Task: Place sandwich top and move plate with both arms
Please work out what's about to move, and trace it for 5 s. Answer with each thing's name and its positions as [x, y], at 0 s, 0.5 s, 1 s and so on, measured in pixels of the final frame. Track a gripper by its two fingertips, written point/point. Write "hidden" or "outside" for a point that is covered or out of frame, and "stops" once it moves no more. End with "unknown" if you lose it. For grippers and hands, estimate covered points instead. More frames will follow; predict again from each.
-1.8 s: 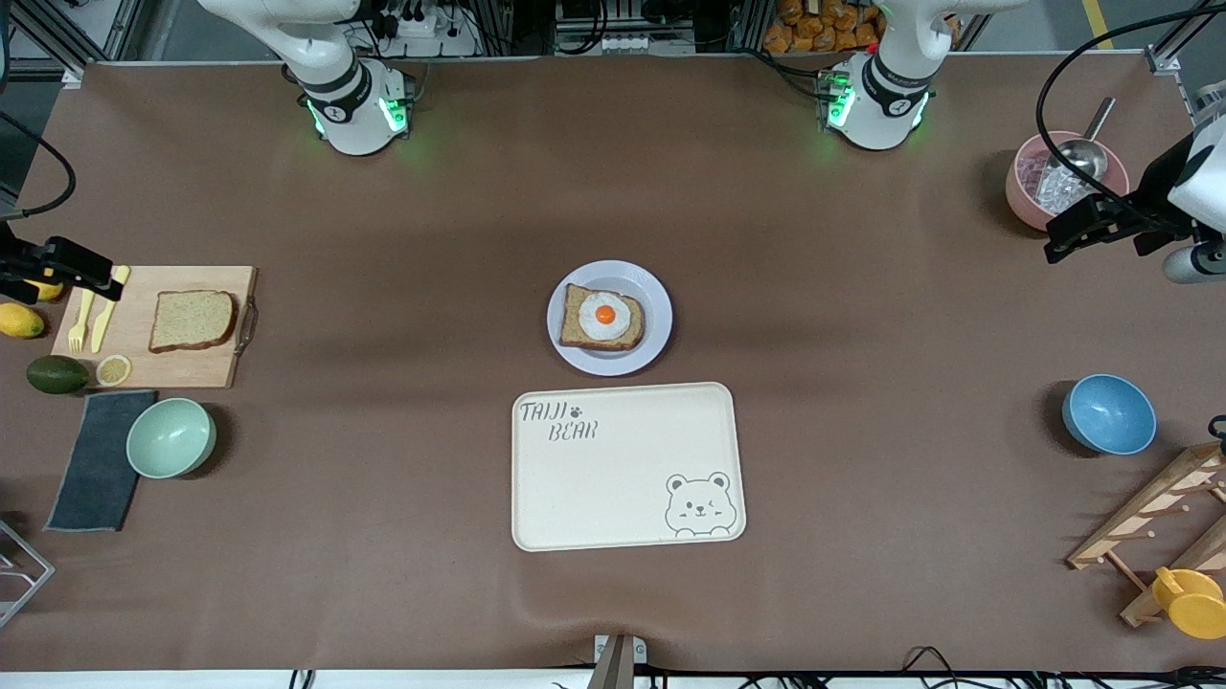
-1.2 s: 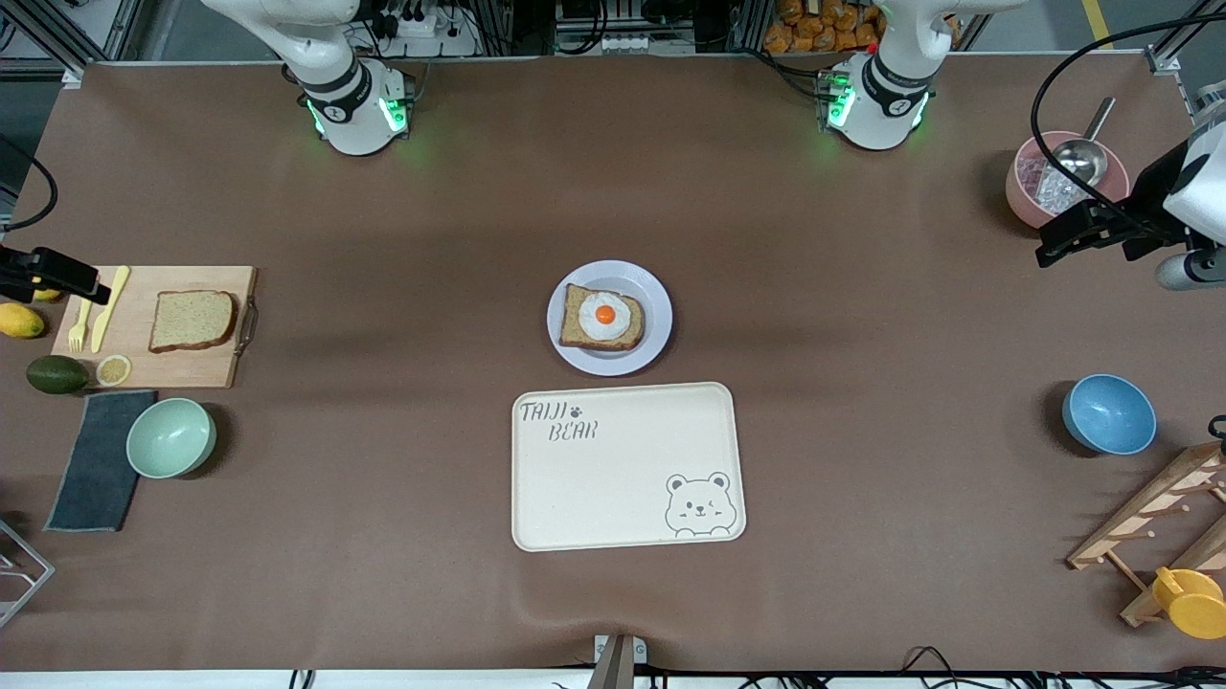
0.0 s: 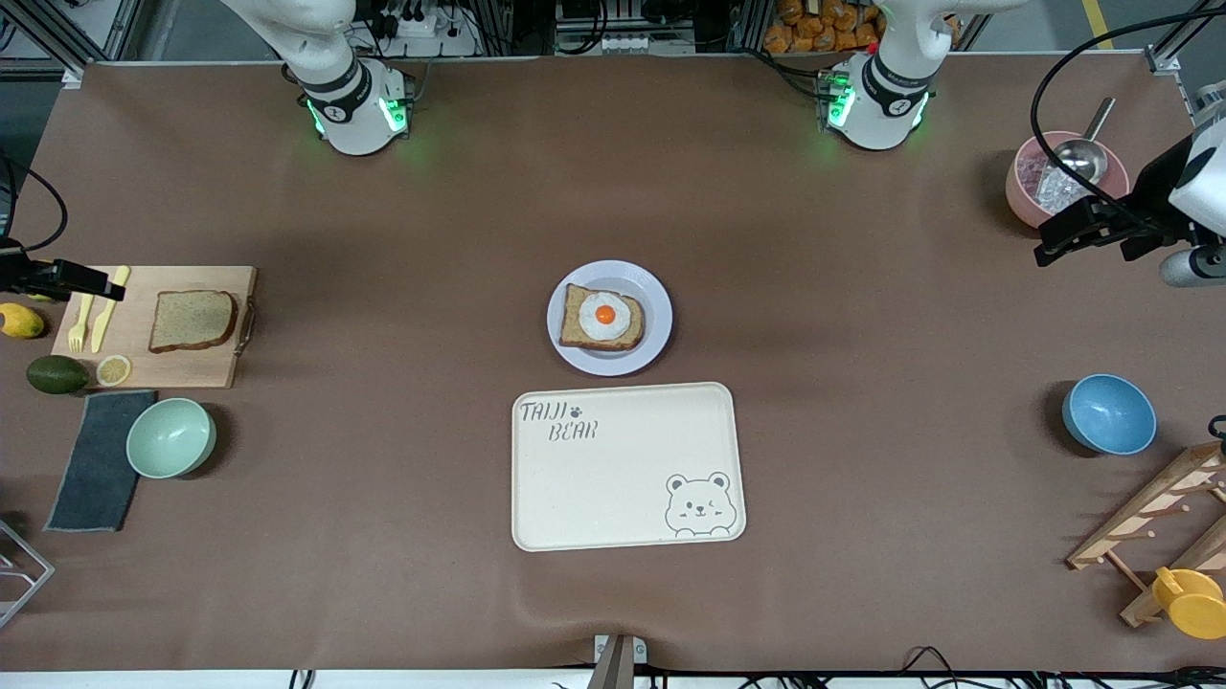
plain bread slice: [192, 320] [192, 320] [192, 320] [192, 320] [192, 320] [192, 320] [192, 320] [191, 320] [190, 323] [211, 326] [240, 330]
robot's right gripper: [71, 295]/[120, 294] [88, 307]/[129, 303] [103, 313]/[138, 308] [123, 324]/[152, 318] [137, 326]/[162, 321] [147, 325]/[165, 321] [150, 324]/[164, 321] [157, 324]/[163, 323] [157, 324]/[160, 323] [156, 334]/[158, 333] [177, 343]/[179, 342]

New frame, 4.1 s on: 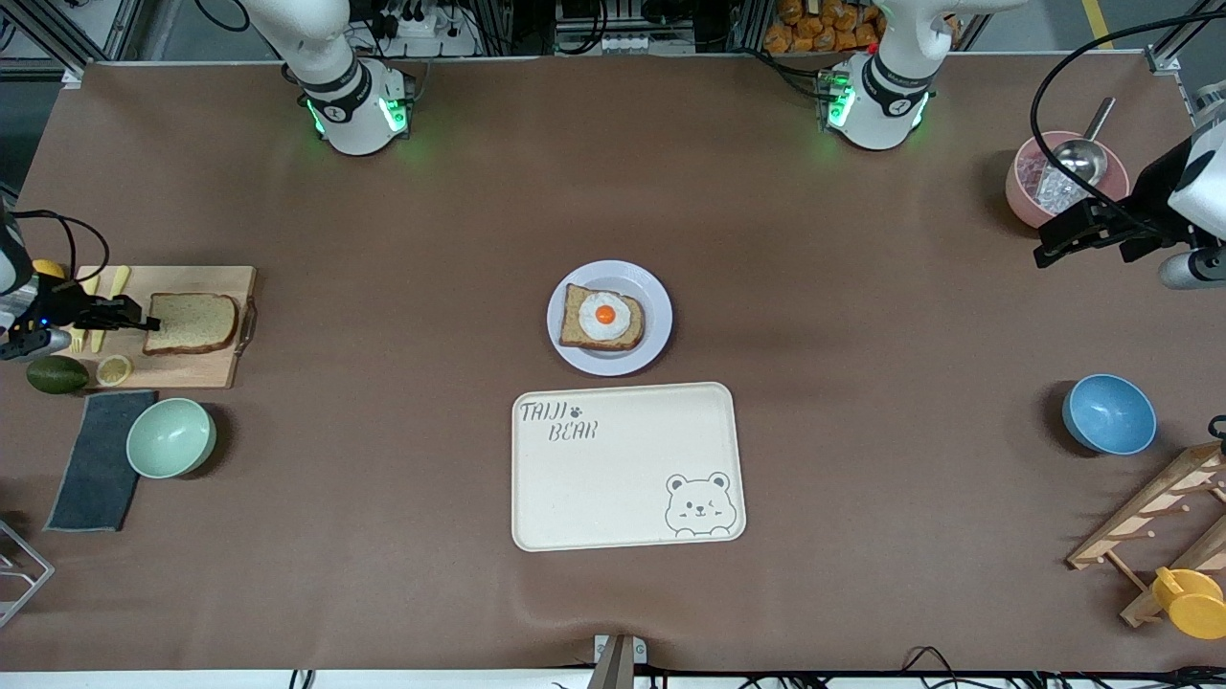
plain bread slice: [190, 323] [218, 327] [247, 331] [286, 325] [376, 312] [458, 305] [525, 306] [570, 308] [601, 308] stops
robot's right gripper: [153, 325]/[156, 325] [161, 338]/[163, 338] [188, 343]/[189, 342] [244, 326]/[247, 326] [327, 314]/[329, 313] [424, 305]/[427, 304] [490, 303]/[492, 303] [537, 304]/[539, 303] [567, 300]/[570, 300] [569, 301]/[573, 301] [556, 302]/[582, 303]

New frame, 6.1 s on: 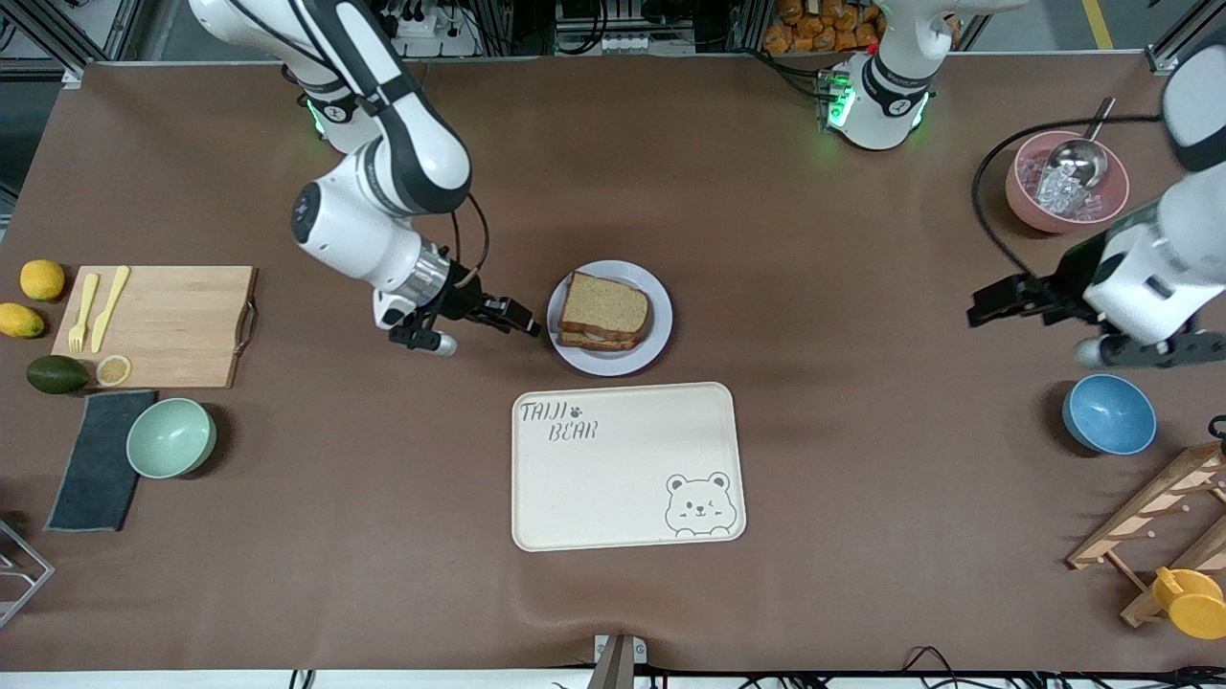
robot's left gripper: [974, 320]/[1041, 317] [864, 365]/[919, 365] [790, 343]/[835, 341] [750, 338]/[787, 340] [726, 334]/[758, 338] [693, 336]/[720, 340] [680, 336]/[697, 343] [669, 333]/[681, 338] [669, 325]/[679, 331] stops
robot's right gripper: [510, 327]/[537, 331] [408, 352]/[437, 355] [300, 363]/[336, 362] [161, 349]/[218, 341] [41, 288]/[115, 273] [28, 267]/[104, 256] [61, 273]/[137, 272] stops

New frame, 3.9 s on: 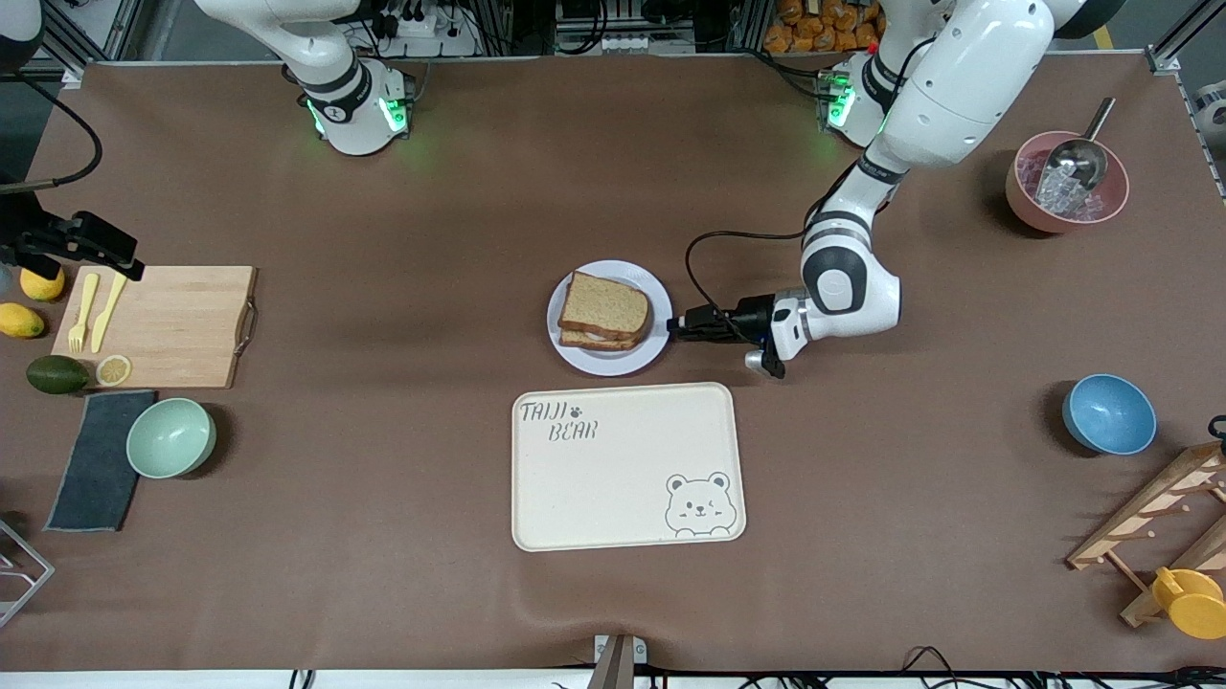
plain bread slice: [605, 308] [605, 308] [605, 308] [605, 308] [604, 307] [601, 308] [596, 311] [600, 331] [621, 361] [644, 394] [663, 424]
white round plate: [609, 318] [609, 318] [609, 318] [609, 318] [608, 317] [606, 317] [602, 321] [605, 340] [624, 370] [648, 400] [667, 430]
bread slice with egg: [601, 320] [601, 320] [601, 320] [601, 320] [600, 318] [598, 319] [594, 323] [597, 342] [617, 373] [640, 405] [659, 435]
robot's left gripper: [668, 326]/[678, 332] [671, 322]/[679, 329] [667, 321]/[674, 328] [663, 320]/[669, 326] [656, 317]/[659, 320] [656, 317]/[656, 317] [650, 319]/[650, 319] [655, 335]/[655, 336] [674, 359]/[674, 360] [704, 391]/[704, 392] [719, 417]/[719, 417]
robot's right gripper: [59, 272]/[137, 273] [68, 273]/[147, 273] [64, 276]/[143, 275] [60, 276]/[139, 276] [50, 277]/[131, 277] [34, 276]/[118, 276] [40, 276]/[122, 276] stops

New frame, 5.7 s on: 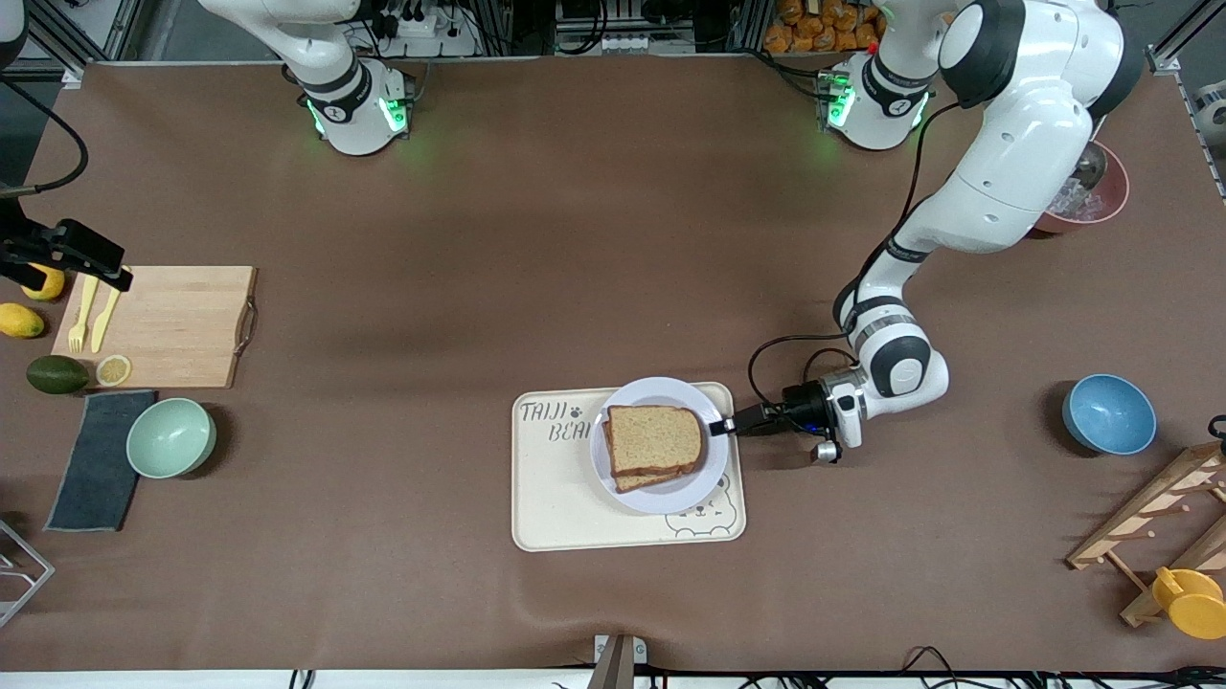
robot's left gripper: [711, 431]/[711, 432] [709, 436]/[709, 436] [714, 437]/[717, 442] [728, 441]/[730, 442] [750, 438]/[753, 436] [773, 425]/[785, 420] [845, 382]/[878, 382] [958, 351]/[1019, 358] [1035, 330]/[1117, 334] [1079, 314]/[1168, 315] [1077, 286]/[1165, 286]

